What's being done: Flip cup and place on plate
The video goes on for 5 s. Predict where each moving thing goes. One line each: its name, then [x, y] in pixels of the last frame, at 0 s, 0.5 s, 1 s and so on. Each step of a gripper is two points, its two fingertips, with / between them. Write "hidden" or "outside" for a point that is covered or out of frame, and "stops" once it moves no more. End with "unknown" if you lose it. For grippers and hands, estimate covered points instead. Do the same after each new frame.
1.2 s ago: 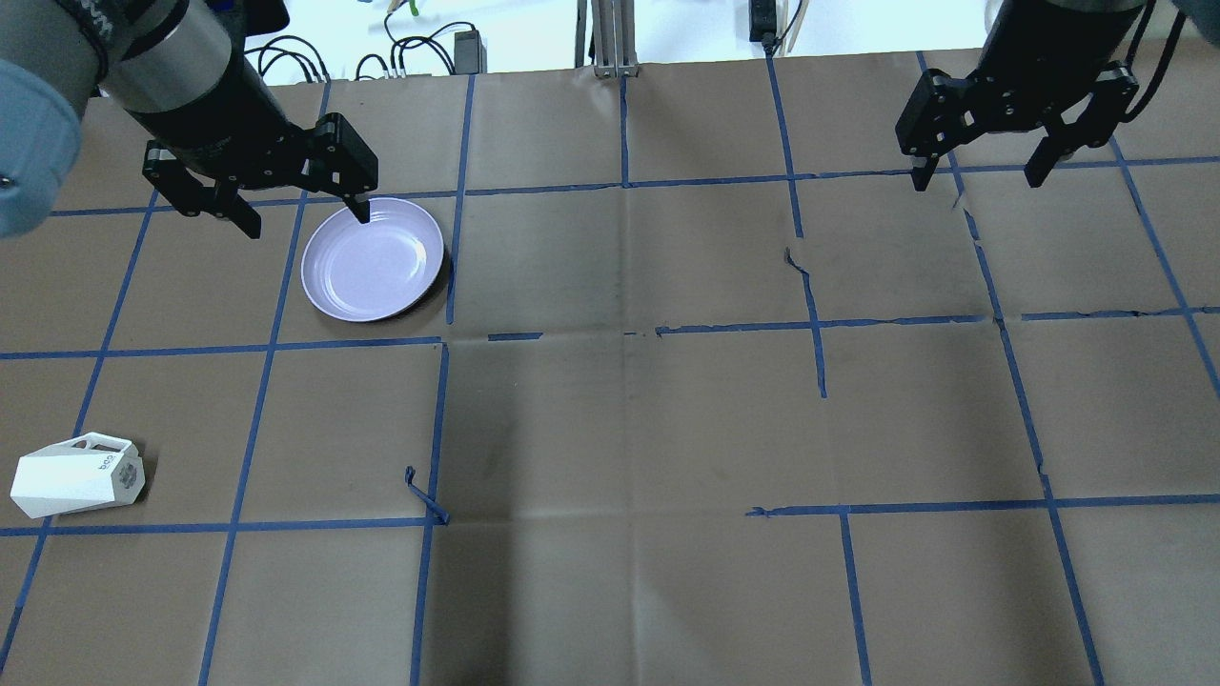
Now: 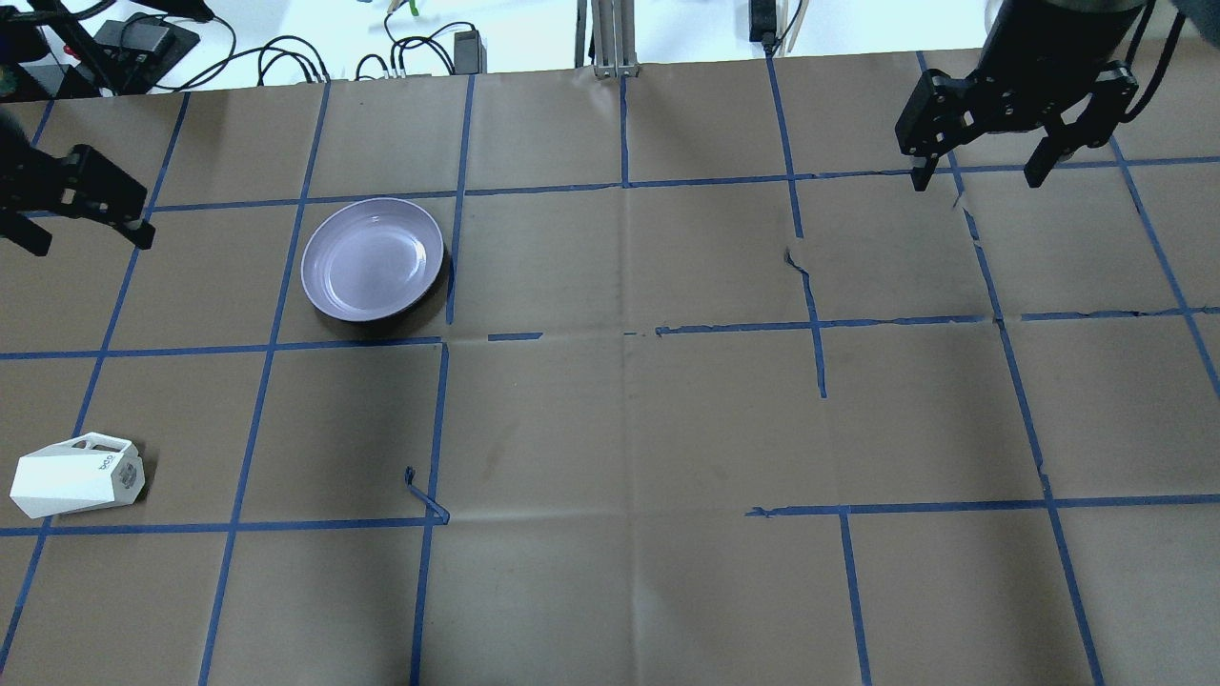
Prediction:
white faceted cup: [78, 476] [78, 476] [78, 476] [78, 476] [78, 476] [78, 476] [76, 445] [78, 361] [141, 283] [236, 255] [334, 235]
robot's left gripper: [53, 249]/[149, 242] outside/[5, 332] outside outside/[2, 439] [32, 472]/[34, 471] [55, 475]/[53, 473] [38, 437]/[38, 437] [46, 355]/[47, 354] [153, 258]/[155, 258] [288, 215]/[290, 216] [358, 229]/[360, 230]

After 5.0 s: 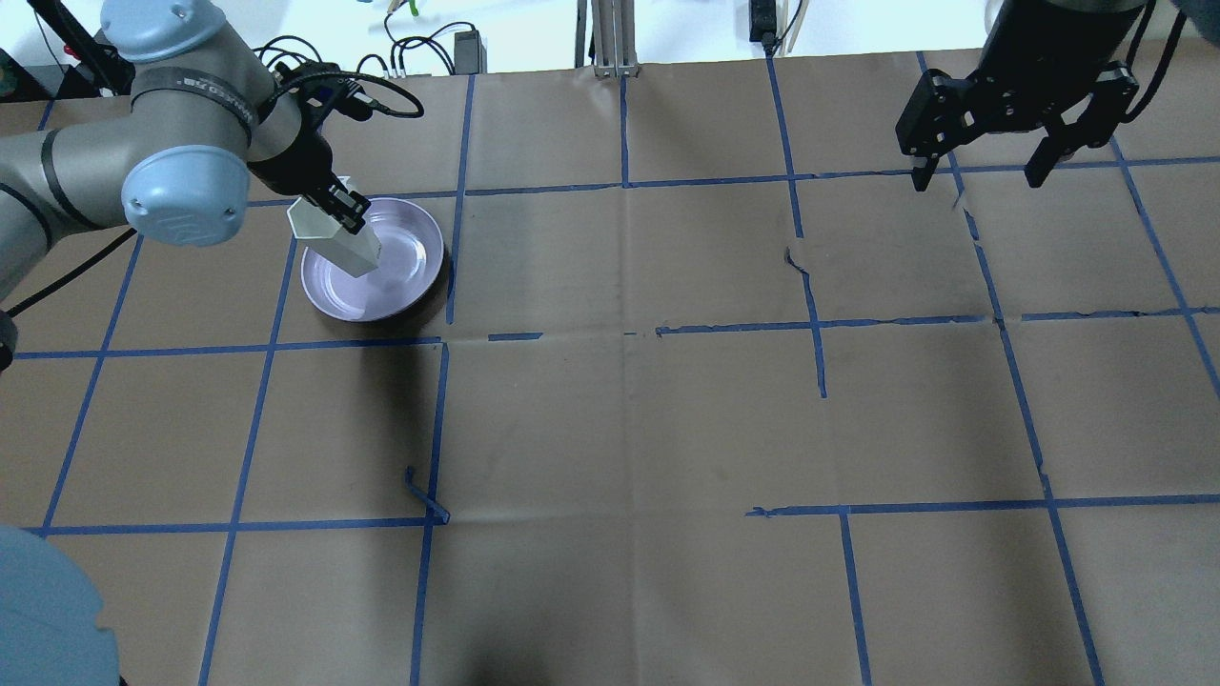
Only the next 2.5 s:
white faceted cup: [334, 234] [351, 246] [364, 255] stops
robot's left gripper: [356, 228]/[359, 229] [381, 244]/[383, 245] [368, 246]/[386, 257] [339, 224]/[397, 249] [312, 206]/[390, 215] [289, 205]/[383, 206]

